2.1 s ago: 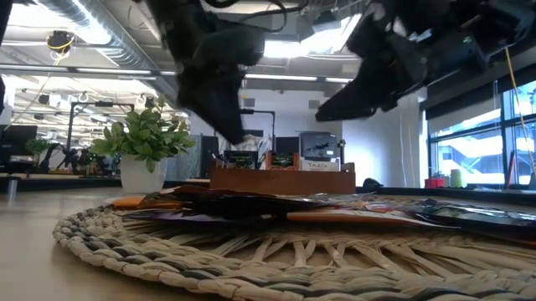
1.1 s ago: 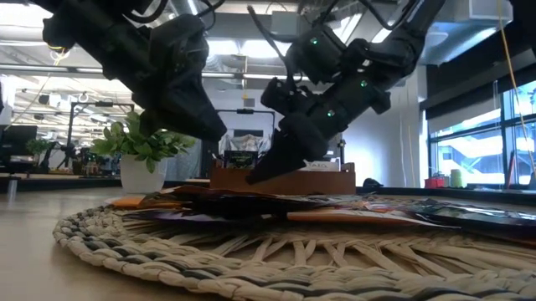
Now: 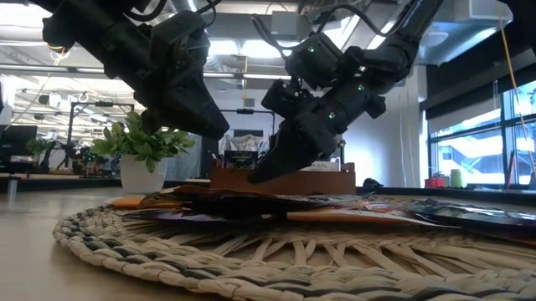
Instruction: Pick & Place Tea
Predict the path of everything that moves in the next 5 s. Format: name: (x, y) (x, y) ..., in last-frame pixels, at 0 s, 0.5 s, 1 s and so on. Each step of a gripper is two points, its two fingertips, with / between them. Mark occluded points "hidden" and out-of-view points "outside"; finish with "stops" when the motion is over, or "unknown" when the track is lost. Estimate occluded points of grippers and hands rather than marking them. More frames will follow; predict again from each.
orange tea packet: (155, 201) (155, 201) (155, 201) (157, 201) (158, 201) (159, 201) (158, 200) (160, 200) (166, 199) (172, 198) (214, 168)
orange tea packet: (387, 204) (385, 204) (384, 204) (384, 204) (384, 204) (384, 204) (380, 204) (374, 204) stops
robot's left gripper: (224, 137)/(228, 130) (224, 137)/(228, 130) (223, 137)/(227, 130) (206, 175)/(208, 173) (209, 177)/(206, 183) (210, 174)/(203, 182) (209, 182)/(202, 191) (217, 185)/(210, 195) (222, 182)/(216, 192) (220, 190)/(218, 193) (220, 188)/(220, 189)
robot's right gripper: (250, 182)/(248, 182) (247, 197)/(247, 195) (256, 209)/(255, 204) (260, 213)/(259, 208) (260, 213)/(259, 209) (260, 213)/(259, 209) (260, 213)/(259, 208) (259, 212)/(259, 208) (259, 212)/(259, 208) (259, 212)/(259, 208) (256, 198)/(256, 196)

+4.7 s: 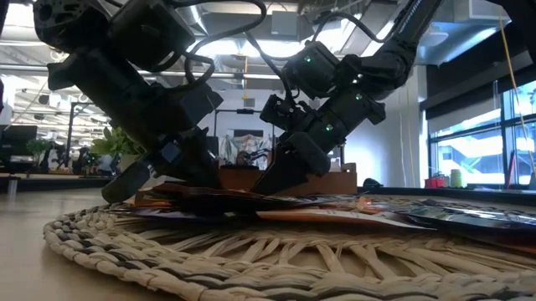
orange tea packet: (174, 198) (240, 147) (305, 96) (371, 45) (397, 11) (404, 1) (403, 1) (405, 2) (412, 1) (408, 1) (436, 10)
robot's left gripper: (219, 191)/(219, 191) (221, 185)/(221, 185) (262, 135)/(262, 135) (331, 27)/(331, 27) outside outside outside outside outside outside outside
robot's right gripper: (259, 212)/(258, 208) (258, 164)/(258, 166) (316, 131)/(308, 136) outside/(385, 29) (366, 19)/(336, 54) outside/(346, 26) outside/(363, 14) outside/(369, 0) outside outside outside

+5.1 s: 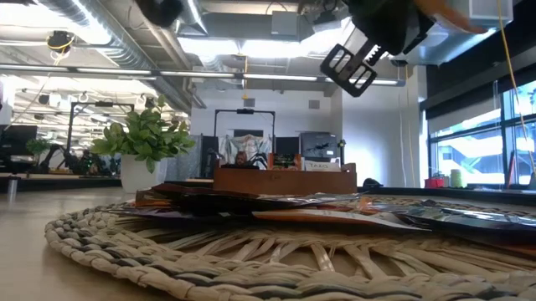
orange tea packet: (444, 12) (397, 82) (374, 80) (346, 109) (316, 91) (311, 79) (312, 80) (313, 82) (294, 96) (289, 129) (286, 155)
robot's left gripper: outside (294, 28)/(294, 27) (295, 76)/(295, 76) (299, 71)/(303, 62) (301, 68)/(306, 50) (296, 75)/(298, 59) (297, 68)/(298, 67) (298, 73)/(298, 72) (284, 81)/(284, 81) (284, 118)/(284, 118) (282, 144)/(282, 144)
robot's right gripper: outside (396, 71)/(395, 71) (372, 73)/(372, 73) (346, 100)/(346, 100) (316, 82)/(316, 82) (313, 72)/(313, 72) (314, 73)/(314, 74) (346, 68)/(337, 75) (382, 57)/(369, 67) (381, 90)/(367, 97) (380, 103)/(367, 109)

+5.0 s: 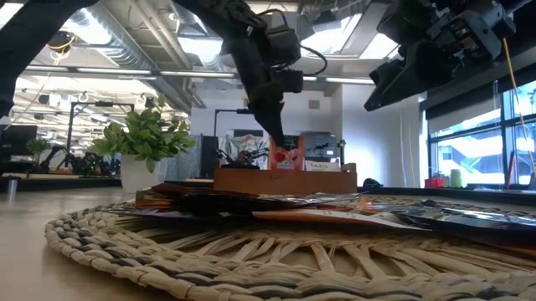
orange tea packet: (286, 155) (286, 156) (285, 164) (284, 170) stops
robot's left gripper: (282, 144)/(282, 144) (281, 148)/(281, 148) (281, 147)/(281, 147) (274, 134)/(275, 136) (263, 104)/(262, 101) (244, 151)/(243, 151) (251, 164)/(251, 165) (249, 167)/(250, 168) (246, 158)/(247, 162) (250, 167)/(251, 168) (248, 166)/(249, 168)

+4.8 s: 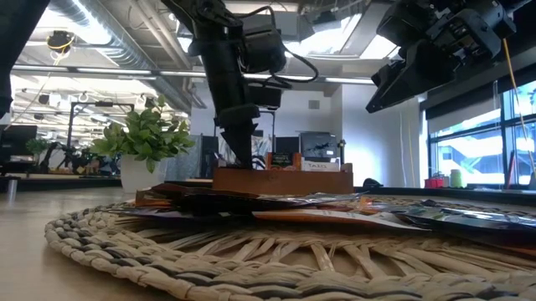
orange tea packet: (374, 204) (374, 204) (374, 204) (374, 204) (374, 204) (374, 204) (374, 204) (378, 204) (399, 205) (416, 205) (417, 203)
robot's left gripper: (248, 167)/(250, 168) (246, 162)/(247, 165) (256, 153)/(259, 156) (251, 153)/(254, 157) (256, 139)/(259, 142) (325, 120)/(328, 117) (373, 148)/(377, 144) (389, 174)/(392, 167) (385, 215)/(389, 211) stops
robot's right gripper: (381, 104)/(368, 111) (381, 104)/(368, 111) (381, 104)/(368, 111) (383, 107)/(370, 113) (384, 107)/(371, 114) (379, 103)/(368, 112) (400, 132)/(388, 150) (397, 159)/(385, 180) (422, 194)/(410, 213) (435, 190)/(420, 213) (428, 194)/(421, 211)

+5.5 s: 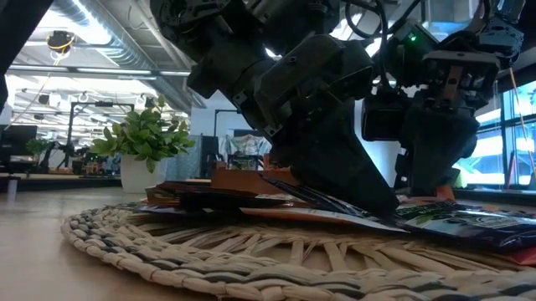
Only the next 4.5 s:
orange tea packet: (417, 201) (421, 196) (421, 196) (421, 195) (408, 180) (392, 131) (354, 95) (307, 98) (281, 145) (287, 151)
robot's left gripper: (381, 219)/(386, 216) (381, 220)/(385, 217) (381, 220)/(385, 217) (381, 220)/(385, 217) (381, 186)/(385, 179) (356, 73)/(354, 58) (300, 31)/(296, 17) (274, 41)/(270, 28) (230, 90)/(228, 78) (229, 88)/(226, 76)
robot's right gripper: (417, 191)/(413, 205) (422, 181)/(418, 197) (422, 182)/(419, 196) (422, 185)/(419, 193) (419, 180)/(418, 182) (409, 118)/(409, 119) (368, 99)/(368, 99) (312, 94)/(312, 94) (288, 136)/(288, 136) (295, 145)/(295, 145)

